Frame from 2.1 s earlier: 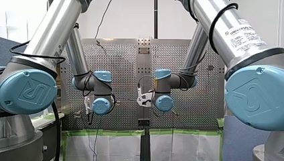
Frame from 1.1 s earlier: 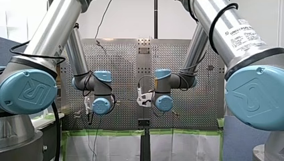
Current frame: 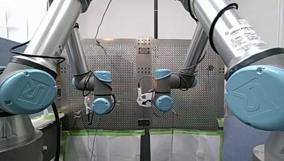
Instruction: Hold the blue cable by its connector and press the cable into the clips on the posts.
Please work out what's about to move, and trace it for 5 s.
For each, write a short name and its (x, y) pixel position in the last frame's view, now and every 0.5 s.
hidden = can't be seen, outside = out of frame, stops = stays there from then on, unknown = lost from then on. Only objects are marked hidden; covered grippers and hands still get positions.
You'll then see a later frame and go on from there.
blue cable: (108, 117) (108, 117) (108, 117) (108, 117) (108, 117) (108, 117) (107, 119) (106, 121) (105, 124) (107, 121) (109, 113)
robot's left gripper: (112, 98) (112, 98) (112, 98) (112, 98) (112, 98) (112, 99) (111, 104) (111, 105) (111, 105) (115, 99) (115, 88)
robot's right gripper: (151, 95) (151, 95) (151, 95) (151, 95) (151, 95) (151, 95) (151, 96) (150, 97) (143, 112) (152, 116) (149, 99)

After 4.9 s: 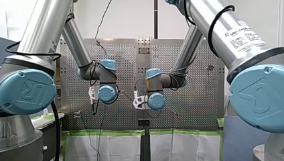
blue cable: (109, 114) (107, 108) (106, 99) (105, 93) (102, 89) (99, 84) (96, 82) (94, 80) (93, 79) (92, 80) (91, 79)
robot's left gripper: (115, 90) (113, 87) (111, 82) (106, 74) (103, 62) (98, 57) (92, 51) (91, 43) (91, 43) stops
robot's right gripper: (150, 103) (145, 84) (142, 66) (141, 59) (139, 59) (136, 54) (133, 52) (131, 47) (130, 46) (130, 45) (130, 43)

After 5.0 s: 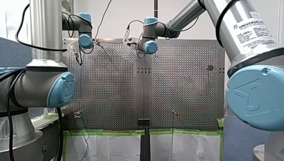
blue cable: (91, 79) (90, 80) (89, 80) (87, 80) (86, 82) (87, 81) (88, 80) (91, 80) (95, 81) (98, 82) (99, 82)
robot's left gripper: (89, 44) (90, 46) (89, 44) (89, 47) (90, 47) (91, 50) (89, 52) (88, 48) (90, 51) (91, 45) (93, 44)
robot's right gripper: (130, 43) (131, 42) (134, 45) (137, 44) (136, 52) (137, 45) stops

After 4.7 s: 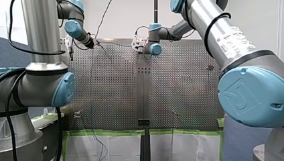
robot's left gripper: (92, 44) (94, 44) (95, 41) (96, 41) (96, 41) (101, 42) (108, 41) (106, 43) stops

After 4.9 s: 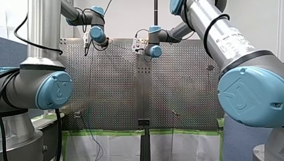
blue cable: (99, 83) (98, 84) (98, 84) (98, 83) (98, 83) (100, 84) (103, 85) (105, 86) (108, 87) (110, 88) (113, 89)
robot's left gripper: (106, 43) (107, 44) (112, 55) (118, 69) (125, 82) (127, 90) (129, 100) (129, 109) (131, 114) (140, 114) (149, 117)
robot's right gripper: (138, 50) (138, 50) (139, 58) (142, 64) (143, 75) (148, 94) (154, 114) (161, 122) (165, 115) (174, 105) (191, 117)

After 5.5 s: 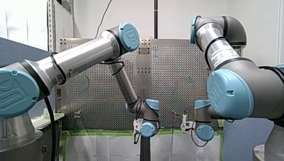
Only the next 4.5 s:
blue cable: (115, 90) (116, 89) (117, 89) (119, 89) (120, 89) (121, 88) stops
robot's left gripper: (156, 123) (159, 122) (160, 121) (166, 122) (168, 126) (172, 118) (172, 114) (170, 113) (168, 114) (167, 112)
robot's right gripper: (198, 126) (199, 123) (201, 118) (201, 114) stops

